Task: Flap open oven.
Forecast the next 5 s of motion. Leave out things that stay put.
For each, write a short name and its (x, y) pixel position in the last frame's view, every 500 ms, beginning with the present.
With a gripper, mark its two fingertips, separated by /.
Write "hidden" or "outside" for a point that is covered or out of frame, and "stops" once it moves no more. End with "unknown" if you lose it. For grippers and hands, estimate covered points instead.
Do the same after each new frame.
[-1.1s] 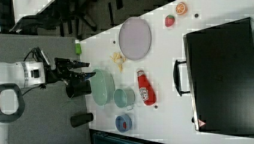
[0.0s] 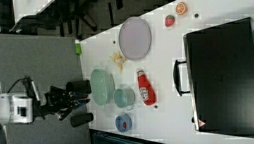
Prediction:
oven door with black handle: (188, 78) (188, 78) (188, 78) (188, 78) (188, 78) (187, 77) (185, 77) (182, 77) (179, 76) stops
black robot gripper: (90, 100)/(88, 95) (116, 92)/(113, 88) (140, 84)/(137, 82) (160, 83)/(156, 82) (180, 82)/(176, 82) (187, 81)/(183, 81) (183, 80)/(180, 80) (177, 79)/(175, 79) (169, 78)/(167, 78) (173, 81)/(171, 80) (162, 75)/(160, 76)

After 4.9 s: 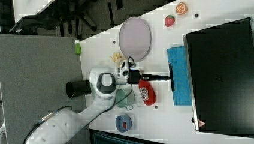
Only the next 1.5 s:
black robot gripper: (170, 78)/(167, 78) (138, 71)/(136, 71) (110, 81)/(108, 77) (96, 91)/(95, 88)

